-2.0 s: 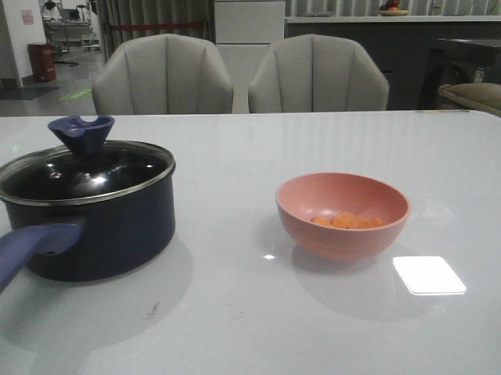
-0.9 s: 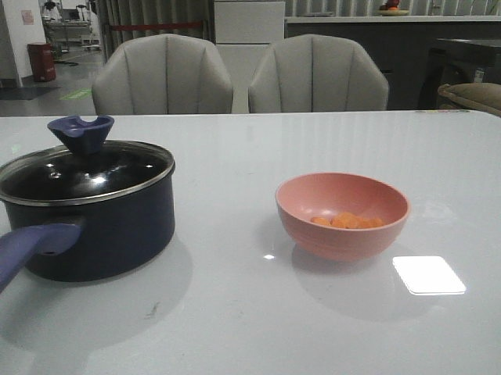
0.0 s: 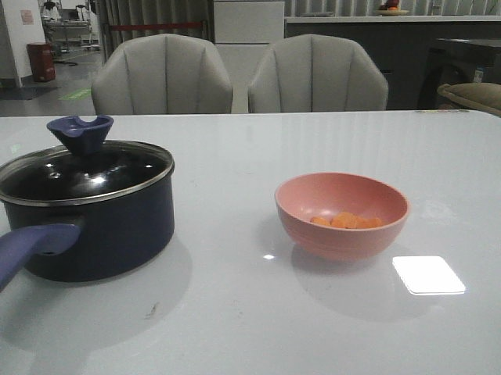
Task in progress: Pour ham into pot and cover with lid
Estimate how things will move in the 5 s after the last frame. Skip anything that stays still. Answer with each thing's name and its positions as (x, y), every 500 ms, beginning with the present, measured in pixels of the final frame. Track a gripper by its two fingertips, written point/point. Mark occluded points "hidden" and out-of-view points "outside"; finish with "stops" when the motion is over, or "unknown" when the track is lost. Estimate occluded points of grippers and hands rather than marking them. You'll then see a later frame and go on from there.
robot's left gripper: outside outside outside outside/(2, 101) (100, 142)/(162, 140) (116, 178)/(176, 178) (123, 188)/(170, 188) (121, 179)/(164, 179) (5, 113)/(52, 120) outside outside

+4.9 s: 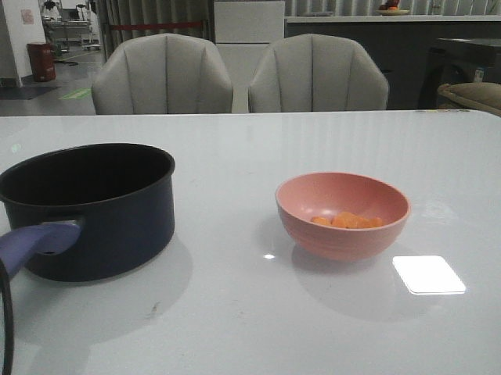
pink bowl: (343, 216) (343, 216) (343, 216) (343, 216) (343, 216) (343, 216) (343, 216) (343, 216) (343, 216) (342, 214) (321, 180)
orange ham slices: (347, 223) (347, 223) (347, 223) (347, 223) (347, 223) (347, 223) (347, 223) (347, 223) (347, 223) (346, 221) (327, 188)
robot's right gripper: outside outside outside outside outside outside outside outside (442, 95)/(499, 100) (380, 163)/(426, 165) (377, 170)/(392, 171)

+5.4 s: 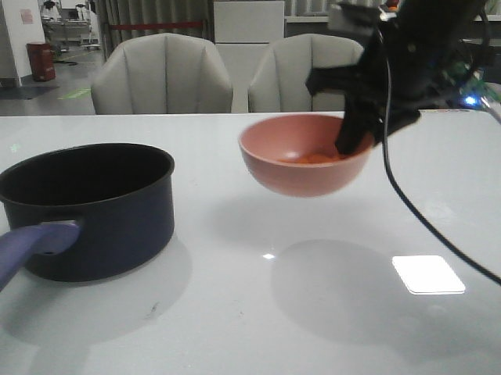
pink bowl: (306, 155) (195, 93) (93, 63) (85, 82) (77, 78) (70, 72) (119, 95) (312, 110) (350, 180) (354, 216) (354, 217)
orange ham slices: (312, 162) (202, 116) (99, 103) (98, 144) hidden hidden hidden hidden hidden hidden hidden
robot's right gripper: (344, 119)/(359, 121) (177, 16)/(194, 19) outside (107, 3)/outside (122, 17)/(132, 1) outside (161, 29)/(180, 30) (350, 59)/(365, 59) (384, 141)/(400, 140) (372, 161)/(404, 162) (405, 26)/(446, 27)

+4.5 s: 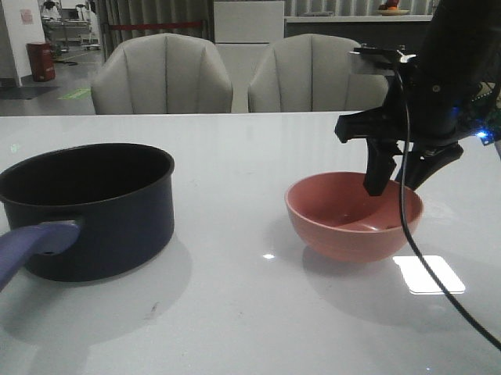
robot's right gripper: (373, 161)/(402, 162) (398, 45)/(438, 45) outside outside stops

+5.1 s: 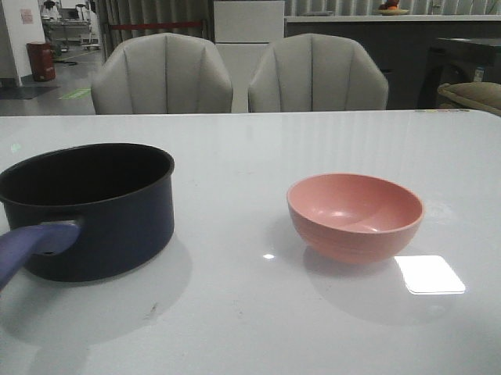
glass lid with blue knob: hidden hidden hidden hidden (83, 131) (84, 148) (85, 165) stops
robot's left gripper: outside outside outside (50, 149)/(91, 144) (117, 168)/(157, 167) (123, 174)/(162, 173) (130, 192)/(168, 192) (129, 192)/(170, 191) (127, 192)/(169, 192) (125, 169)/(172, 170) (91, 77)/(143, 74)

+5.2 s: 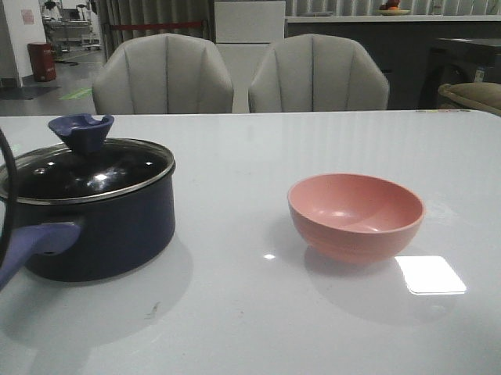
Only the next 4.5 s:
robot's left gripper: (54, 12)/(111, 4) outside outside outside outside outside stops

